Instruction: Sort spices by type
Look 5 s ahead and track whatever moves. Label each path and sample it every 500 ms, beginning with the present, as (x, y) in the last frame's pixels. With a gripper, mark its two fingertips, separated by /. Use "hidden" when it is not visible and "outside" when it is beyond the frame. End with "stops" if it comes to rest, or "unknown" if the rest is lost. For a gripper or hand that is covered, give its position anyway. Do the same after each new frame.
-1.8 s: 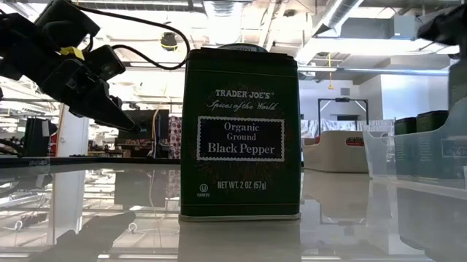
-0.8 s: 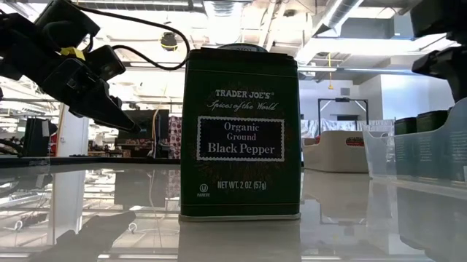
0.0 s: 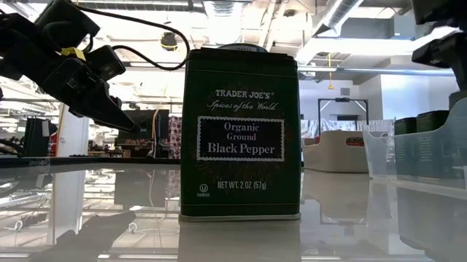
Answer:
robot's right gripper: outside outside outside outside outside/(466, 90) outside outside outside outside outside outside

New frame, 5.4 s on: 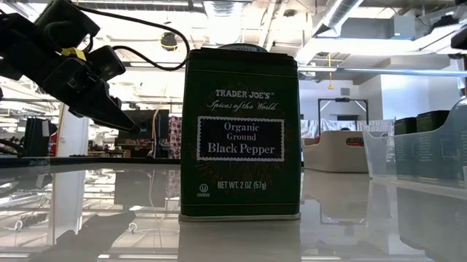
glass oregano jar with silver lid: (242, 123) (242, 123) (242, 123) (242, 123) (242, 123) (242, 123) (242, 123) (242, 123) (242, 123) (251, 123) (273, 123)
robot's left gripper: (136, 128)/(130, 123) (136, 128)/(130, 123) (136, 128)/(130, 123) (136, 128)/(130, 123) (136, 128)/(130, 123) (136, 128)/(130, 123) (136, 128)/(130, 123) (134, 131)/(127, 127) (129, 137)/(122, 133) stops
robot's right gripper: outside (381, 32)/(379, 34) (288, 36)/(288, 38) (260, 43)/(263, 47) (244, 79)/(257, 90) (234, 92)/(248, 101) (228, 66)/(242, 77) (210, 76)/(228, 91) (207, 80)/(232, 97) (209, 63)/(234, 88) (228, 73)/(245, 96)

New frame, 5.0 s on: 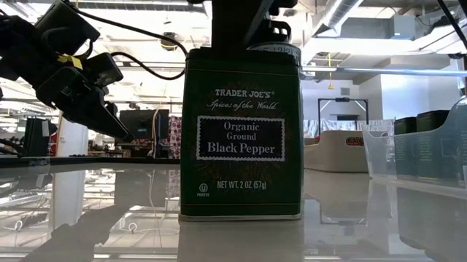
glass oregano jar with silver lid: (273, 123) (312, 127) (333, 128) stops
robot's left gripper: (129, 137)/(122, 133) (129, 137)/(122, 133) (129, 137)/(122, 133) (129, 137)/(122, 133) (129, 137)/(122, 133) (129, 137)/(122, 133) (125, 141)/(119, 137) (119, 147)/(114, 142) stops
robot's right gripper: (228, 73)/(245, 96) (275, 87)/(278, 100) (333, 48)/(316, 65) (317, 42)/(304, 61) (306, 42)/(293, 63) (328, 43)/(308, 65) (332, 42)/(308, 63) (346, 69)/(312, 77) (356, 91)/(315, 90) (349, 107)/(319, 106) (342, 117)/(316, 121)

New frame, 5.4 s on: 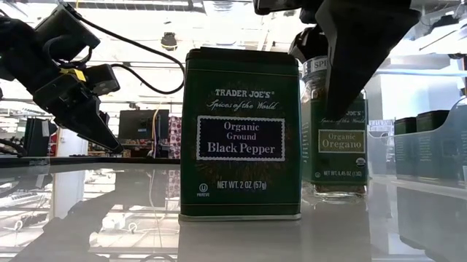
glass oregano jar with silver lid: (333, 128) (334, 127) (298, 83) hidden hidden hidden hidden hidden hidden hidden hidden
robot's right gripper: (334, 116)/(317, 119) (337, 119)/(320, 121) (304, 80)/(296, 83) (262, 76)/(263, 82) (211, 83)/(213, 86) (208, 100)/(211, 102) (207, 117)/(208, 118) (206, 117)/(209, 119) (208, 115)/(210, 117) stops

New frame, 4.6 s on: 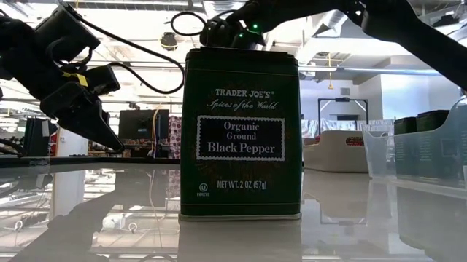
robot's right gripper: (210, 116)/(212, 116) (211, 117)/(213, 116) (212, 112)/(214, 112) (214, 114)/(217, 114) (215, 121)/(217, 121) (215, 122)/(217, 121) (214, 121)/(215, 120) (212, 125)/(214, 125) (212, 131)/(213, 130) (211, 132)/(211, 132) (212, 125)/(213, 125)

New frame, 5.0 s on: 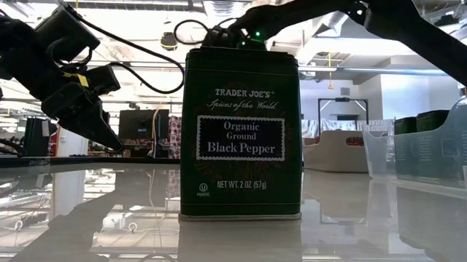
robot's left gripper: (121, 148)/(117, 146) (121, 148)/(117, 146) (118, 150)/(115, 148) (119, 149)/(116, 147) (117, 150)/(115, 146) (117, 151)/(114, 147) (118, 150)/(116, 147) (118, 150)/(116, 147) (125, 144)/(121, 142) (134, 89)/(127, 82) (121, 70)/(113, 60)
robot's right gripper: (212, 125)/(213, 125) (220, 100)/(221, 103) (256, 81)/(255, 89) (324, 58)/(321, 71) (330, 65)/(325, 78) (320, 65)/(319, 78) (312, 64)/(315, 81) (309, 67)/(314, 87) (252, 38)/(259, 57) (241, 37)/(251, 62) (245, 41)/(255, 67)

